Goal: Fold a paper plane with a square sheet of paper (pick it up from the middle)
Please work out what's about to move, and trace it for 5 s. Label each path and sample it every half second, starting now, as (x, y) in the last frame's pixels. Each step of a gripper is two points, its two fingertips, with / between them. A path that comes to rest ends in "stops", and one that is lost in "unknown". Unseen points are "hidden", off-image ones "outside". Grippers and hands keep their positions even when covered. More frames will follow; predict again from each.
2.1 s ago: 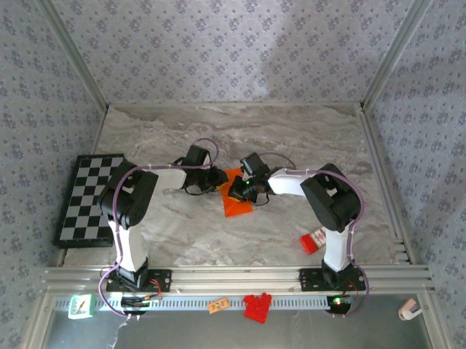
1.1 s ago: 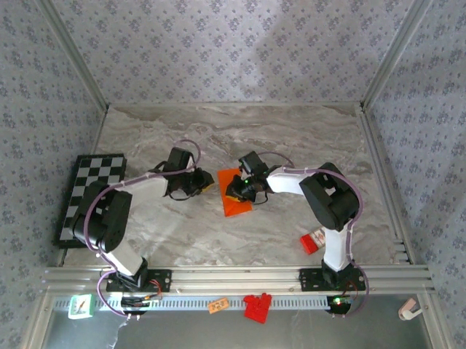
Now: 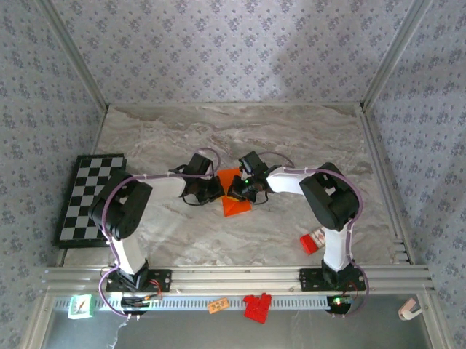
robot's left gripper: (223, 196)/(223, 196) (223, 196)/(223, 195) (223, 195)/(223, 195) (224, 193)/(226, 192) (230, 205)/(230, 205) (229, 210)/(229, 210) (226, 213)/(226, 213) (228, 206)/(228, 206) (228, 210)/(228, 210) (221, 216)/(221, 216) (225, 208)/(226, 208)

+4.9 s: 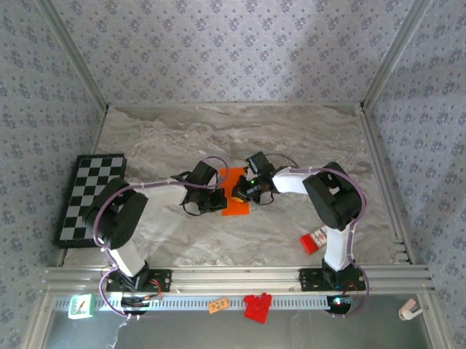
orange folded paper: (234, 191) (234, 191) (234, 191) (234, 191) (234, 191) (234, 191) (235, 191) (235, 191) (235, 189) (235, 176) (233, 153)
robot's left gripper: (226, 207)/(226, 207) (224, 208)/(225, 208) (224, 208)/(224, 208) (224, 208)/(224, 208) (227, 194)/(231, 192) (225, 192)/(227, 191) (223, 195)/(225, 194) (224, 194)/(225, 194) (222, 194)/(224, 193) (209, 183)/(220, 172) (221, 171)/(227, 157)
robot's right gripper: (233, 197)/(233, 197) (235, 195)/(235, 196) (234, 200)/(235, 200) (254, 185)/(255, 185) (251, 184)/(257, 188) (243, 192)/(250, 197) (239, 191)/(245, 196) (235, 192)/(238, 195) (235, 193)/(236, 195) (237, 178)/(238, 178) (236, 154)/(237, 155)

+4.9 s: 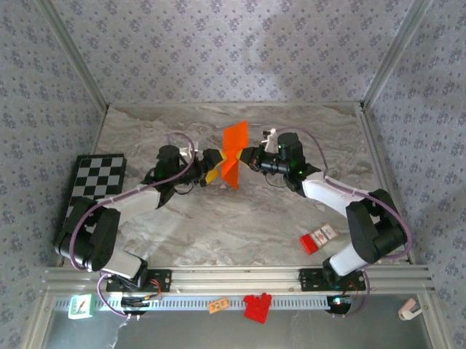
orange folded paper: (234, 154) (232, 151) (232, 150) (219, 157) (197, 158) (203, 171) (209, 181) (214, 186) (220, 190) (228, 193) (228, 193)
robot's left gripper: (219, 172)/(226, 158) (225, 164)/(228, 157) (226, 160)/(227, 158) (214, 165)/(214, 165) (195, 172)/(195, 173) (210, 184)/(222, 184) (168, 177)/(187, 165) (157, 185)/(175, 170) (163, 185)/(181, 169) (180, 191)/(195, 175) (198, 201)/(211, 186)
robot's right gripper: (237, 156)/(237, 156) (235, 152)/(236, 152) (236, 152)/(238, 155) (261, 156)/(273, 162) (272, 161)/(288, 168) (275, 167)/(289, 175) (224, 177)/(236, 179) (199, 189)/(210, 190) (218, 204)/(228, 200) (222, 184)/(233, 184) (232, 199)/(242, 200)

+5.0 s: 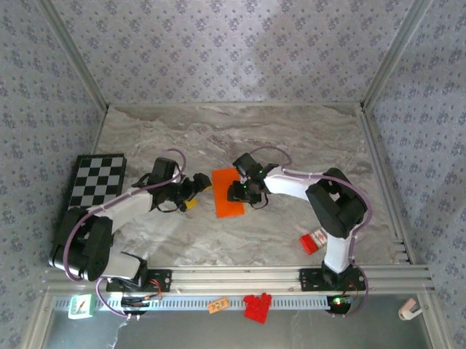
robot's left gripper: (197, 201)/(211, 186) (207, 207)/(215, 199) (214, 208)/(221, 201) (220, 203)/(224, 198) (218, 200)/(221, 196) (219, 197)/(219, 197) (219, 197)/(219, 197) (220, 196)/(220, 196) (220, 196)/(220, 196) (220, 196)/(220, 196) (209, 194)/(213, 188)
robot's right gripper: (231, 199)/(242, 200) (232, 198)/(242, 200) (232, 198)/(242, 200) (233, 198)/(242, 200) (233, 198)/(242, 200) (233, 197)/(244, 198) (227, 198)/(243, 187) (220, 217)/(230, 200) (223, 209)/(230, 197) (225, 205)/(228, 200) (225, 206)/(225, 205)

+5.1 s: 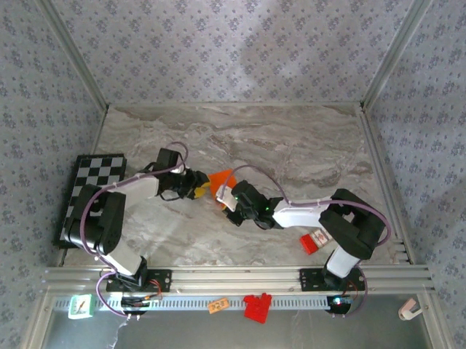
robot's left gripper: (206, 191)/(210, 184) (218, 186)/(222, 182) (218, 192)/(219, 190) (218, 191)/(219, 191) (219, 191)/(219, 191) (219, 191)/(219, 191) (219, 191)/(219, 191) (219, 191)/(219, 191) (219, 191)/(219, 191) (208, 177)/(210, 176) (210, 194)/(212, 192)

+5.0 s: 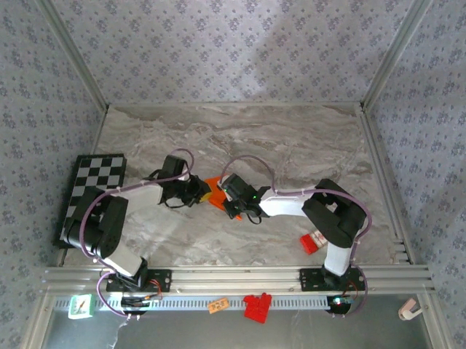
robot's left gripper: (210, 194)/(211, 192) (218, 198)/(218, 198) (216, 201)/(216, 201) (214, 203)/(214, 203) stops
robot's right gripper: (229, 203)/(230, 203) (229, 203)/(230, 203) (229, 203)/(230, 203) (229, 203)/(230, 203) (226, 202)/(229, 200) (228, 192)/(235, 189) (226, 208)/(230, 207) (226, 211)/(230, 210) (229, 214)/(232, 213) (232, 217)/(236, 216) (237, 221)/(240, 220)

